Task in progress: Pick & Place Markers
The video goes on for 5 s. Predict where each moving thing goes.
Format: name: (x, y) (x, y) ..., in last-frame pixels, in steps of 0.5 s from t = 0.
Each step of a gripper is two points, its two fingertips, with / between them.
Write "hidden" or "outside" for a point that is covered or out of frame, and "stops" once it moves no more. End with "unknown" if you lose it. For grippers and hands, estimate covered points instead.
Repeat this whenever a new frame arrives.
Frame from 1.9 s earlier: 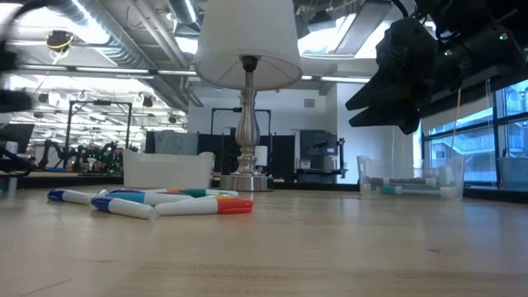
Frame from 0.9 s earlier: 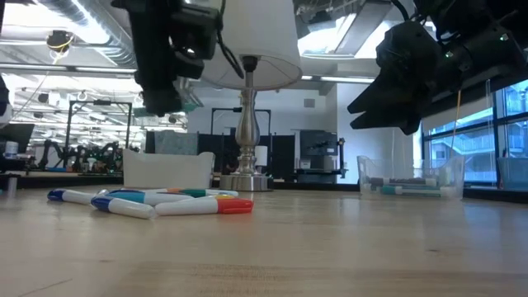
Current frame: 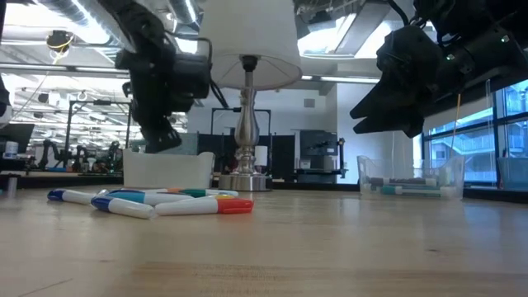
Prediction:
white plastic bin: (168, 171) (167, 169) (150, 168) (133, 167) (133, 167) (154, 171) stops
robot's left gripper: (152, 134)/(155, 141) (157, 159)/(160, 164) (141, 134)/(142, 136) (147, 119)/(147, 119) (110, 158)/(110, 158) (136, 173)/(136, 173) (124, 160)/(124, 160) outside outside outside (69, 141)/(67, 142)
robot's right gripper: (352, 116)/(355, 130) (351, 116)/(354, 130) (351, 116)/(354, 130) (351, 116)/(354, 130) (352, 116)/(355, 130) (350, 114)/(353, 127) (352, 118)/(356, 132) (353, 116)/(356, 130) (348, 113)/(352, 126) (348, 113)/(352, 126) (338, 99)/(340, 118)

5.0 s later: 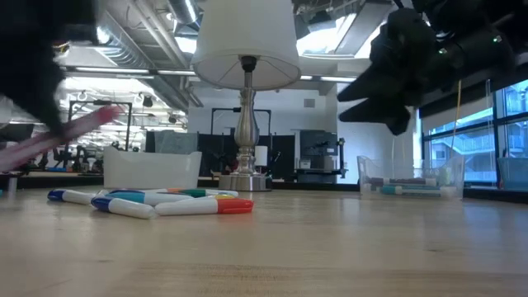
pink marker: (54, 139) (116, 112) (177, 86) (228, 64) (235, 57) (261, 65) (316, 93) (371, 122) (404, 143) (403, 155) (403, 166)
robot's left gripper: (69, 141)/(67, 142) (222, 87)/(226, 81) (236, 69)/(240, 63) (236, 67)/(241, 61) (240, 58)/(245, 53) (251, 54)/(255, 48) (239, 82)/(244, 76) (185, 143)/(186, 137) (40, 156)/(28, 150) outside outside
robot's right gripper: (338, 99)/(340, 118) (281, 43)/(274, 76) (244, 3)/(248, 35) (258, 31)/(270, 53) (245, 22)/(253, 48) (243, 25)/(245, 36) (245, 63)/(247, 68) (348, 108)/(350, 105) (394, 137)/(396, 133) (383, 142)/(394, 126) (357, 122)/(369, 112)

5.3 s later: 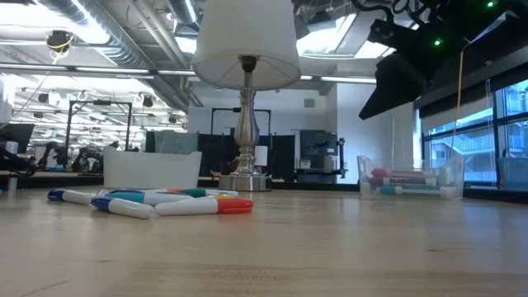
robot's left gripper: outside outside outside outside outside outside outside outside outside (137, 86)/(142, 85) (235, 73)/(242, 67)
robot's right gripper: (360, 117)/(370, 108) (361, 117)/(371, 108) (368, 121)/(377, 111) (384, 142)/(394, 130) (380, 140)/(391, 129) (383, 141)/(391, 130) (383, 141)/(391, 130) (383, 140)/(391, 130) (382, 140)/(390, 129) (377, 136)/(386, 128) (335, 19)/(319, 64)

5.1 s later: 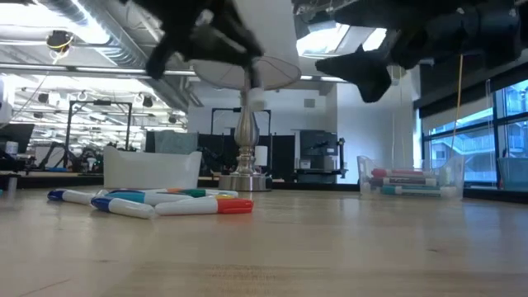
dark-capped marker: (252, 78) (292, 65) (319, 61) (349, 79) (398, 119) (406, 159) (418, 174) stops
green-capped white marker: (208, 194) (208, 194) (208, 194) (208, 194) (208, 194) (208, 194) (208, 194) (216, 191) (226, 188) (237, 184) (279, 178)
light-blue-capped white marker: (204, 200) (204, 200) (204, 200) (204, 200) (204, 200) (204, 200) (204, 200) (207, 199) (211, 199) stops
robot's left gripper: (253, 63)/(260, 56) (306, 45)/(312, 37) (310, 40)/(317, 31) (301, 57)/(310, 50) (292, 137)/(300, 135) (292, 157)/(299, 156) (258, 132)/(264, 132) (229, 176)/(236, 178) (224, 197)/(232, 199) (255, 181)/(258, 181) (299, 172)/(303, 170)
robot's right gripper: (333, 18)/(317, 65) (307, 36)/(301, 78) (299, 56)/(298, 64) (346, 99)/(347, 101) (400, 130)/(402, 128) (405, 153)/(408, 147) (396, 151)/(402, 146) (379, 114)/(379, 121) (384, 116)/(383, 122) (346, 134)/(351, 143) (344, 150)/(336, 153)

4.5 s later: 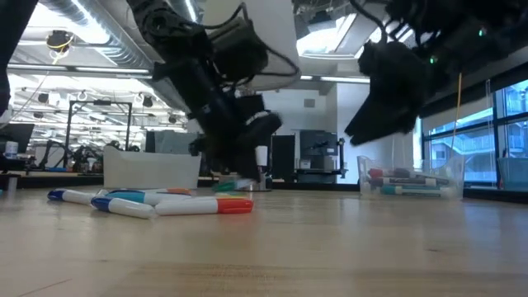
green-capped white marker: (237, 184) (279, 178) (290, 197) (290, 197) (295, 197) (427, 109) hidden hidden hidden hidden hidden
robot's left gripper: (255, 181)/(258, 181) (299, 172)/(303, 170) (311, 143)/(321, 134) (268, 33)/(274, 25) (236, 31)/(240, 29) (218, 59)/(221, 57) (223, 81)/(225, 79) (246, 96)/(250, 95) (199, 123)/(199, 125) (167, 128)/(164, 131) (160, 126)/(159, 130)
robot's right gripper: (346, 134)/(351, 143) (344, 150)/(336, 153) (325, 153)/(319, 156) (291, 205)/(290, 200) (303, 211)/(303, 211) (433, 114)/(431, 115) outside outside (420, 61)/(405, 65) (252, 143)/(263, 144) (221, 193)/(235, 190)

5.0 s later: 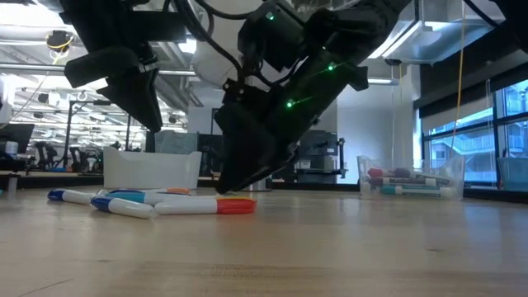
light-blue-capped white marker: (214, 199) (249, 198) (304, 200) hidden hidden hidden hidden hidden hidden hidden hidden
orange-capped white marker: (163, 192) (163, 192) (163, 192) (163, 192) (163, 192) (163, 192) (163, 192) (163, 192) (212, 165) (252, 119) (258, 107)
robot's left gripper: (160, 126)/(159, 130) (163, 127)/(162, 131) (171, 126)/(170, 129) (215, 118)/(215, 121) (224, 114)/(224, 117) (221, 119)/(224, 121) (179, 170)/(184, 172) (169, 195)/(174, 196) (217, 173)/(218, 173) (270, 107)/(271, 104) (269, 102)/(270, 100)
robot's right gripper: (221, 193)/(235, 190) (254, 222)/(258, 219) (311, 214)/(311, 213) outside outside outside outside outside (394, 99)/(392, 98) (319, 119)/(322, 124) (317, 81)/(320, 88)

